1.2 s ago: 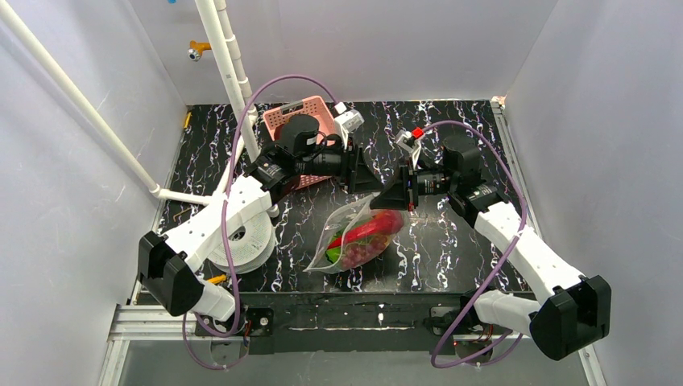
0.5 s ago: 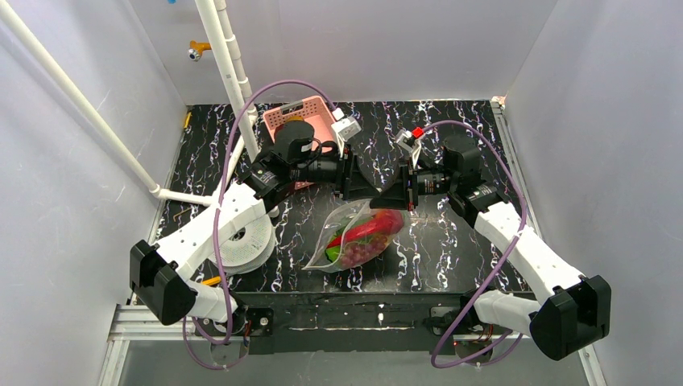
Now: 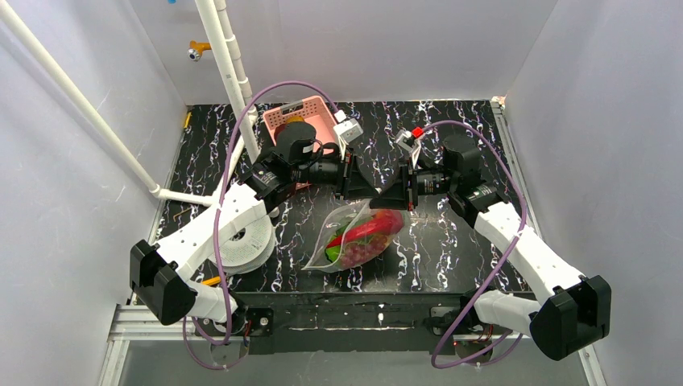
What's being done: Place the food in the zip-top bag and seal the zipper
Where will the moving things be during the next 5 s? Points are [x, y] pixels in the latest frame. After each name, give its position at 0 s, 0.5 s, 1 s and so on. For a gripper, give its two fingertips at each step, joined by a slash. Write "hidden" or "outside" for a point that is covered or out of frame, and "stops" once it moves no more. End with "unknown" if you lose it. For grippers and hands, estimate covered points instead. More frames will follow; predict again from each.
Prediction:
clear zip-top bag of toy food: [360, 235] [360, 231] [375, 212] [393, 217] [403, 210] [433, 188] [454, 201] [474, 216] stops
robot's left gripper: [378, 192]/[379, 194] [370, 194]/[372, 195] [354, 202]/[355, 203] [347, 208]/[348, 210] [341, 207]/[349, 215] [333, 202]/[347, 217] [331, 201]/[346, 217] [331, 199]/[346, 215] [270, 145]/[304, 169] [199, 128]/[245, 139] unknown
robot's right gripper: [369, 202]/[369, 202] [375, 195]/[375, 195] [406, 180]/[406, 180] [430, 186]/[430, 186] [434, 187]/[434, 187] [483, 199]/[483, 199] [520, 221]/[524, 229] [504, 193]/[522, 219] [467, 147]/[489, 157] [483, 140]/[512, 148] unknown

